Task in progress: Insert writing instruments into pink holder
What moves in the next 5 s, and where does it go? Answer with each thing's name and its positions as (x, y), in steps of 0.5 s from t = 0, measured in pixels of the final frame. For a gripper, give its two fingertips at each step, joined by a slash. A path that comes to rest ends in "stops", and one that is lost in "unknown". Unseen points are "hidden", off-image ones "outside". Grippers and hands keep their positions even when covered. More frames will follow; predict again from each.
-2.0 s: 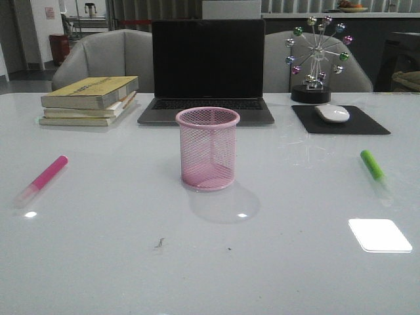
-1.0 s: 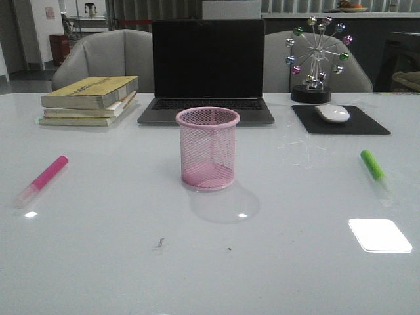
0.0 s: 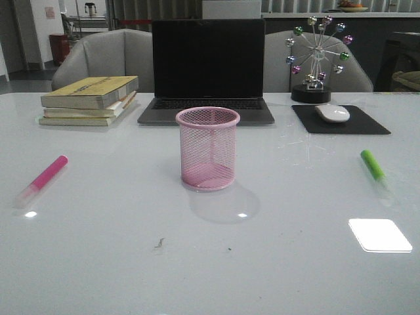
green highlighter pen: (376, 174) (376, 174) (376, 174) (376, 174) (376, 174) (376, 174) (376, 174) (377, 174) (379, 173) (384, 171) (366, 136)
robot's right gripper: outside outside outside outside outside outside (384, 141)/outside (358, 157)/(395, 159) (363, 166)/(399, 168) (374, 176)/(393, 177) (357, 146)/(376, 147)

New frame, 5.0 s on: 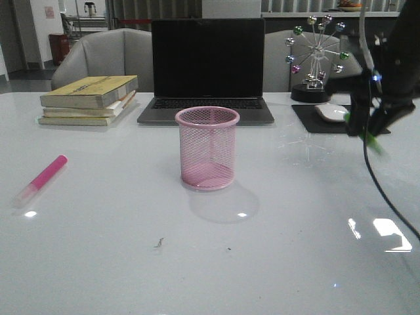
green highlighter pen: (366, 135) (280, 28) (210, 38) (198, 72) (212, 134) (207, 137) stops
robot's left gripper: outside outside outside outside outside outside outside outside outside outside/(34, 86) (18, 151)/(52, 147)
robot's right gripper: (357, 145)/(375, 146) outside (189, 44)/(207, 44) (187, 77)/(204, 76) (182, 84)/(212, 81) outside outside outside outside stops

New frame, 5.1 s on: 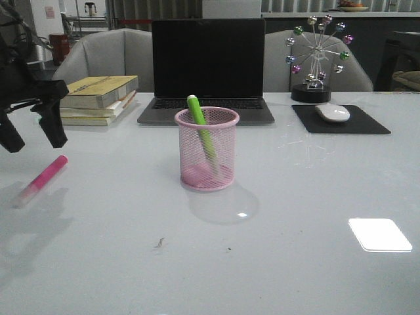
pink highlighter pen: (42, 180) (42, 180) (41, 180) (36, 180) (31, 180) (41, 154) (112, 25) (204, 9) (205, 48) (212, 91) (213, 122)
robot's left gripper: (19, 153)/(53, 148) (23, 173)/(56, 168) (25, 177)/(56, 173) (24, 181)/(44, 179) (20, 185)/(33, 184) (37, 168)/(49, 166) (109, 15)/(120, 13) outside (202, 36)/(215, 31) (208, 72)/(221, 68) (202, 82)/(232, 74)

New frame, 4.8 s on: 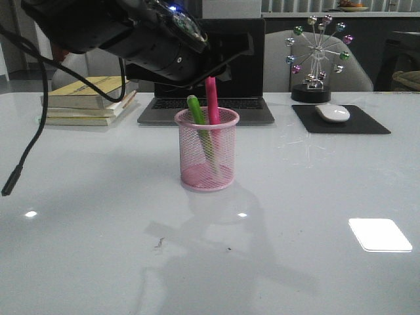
pink highlighter pen: (214, 117) (212, 129) (210, 137) stops
robot's left gripper: (207, 80)/(227, 74) (180, 57)/(210, 54) outside outside outside outside outside stops

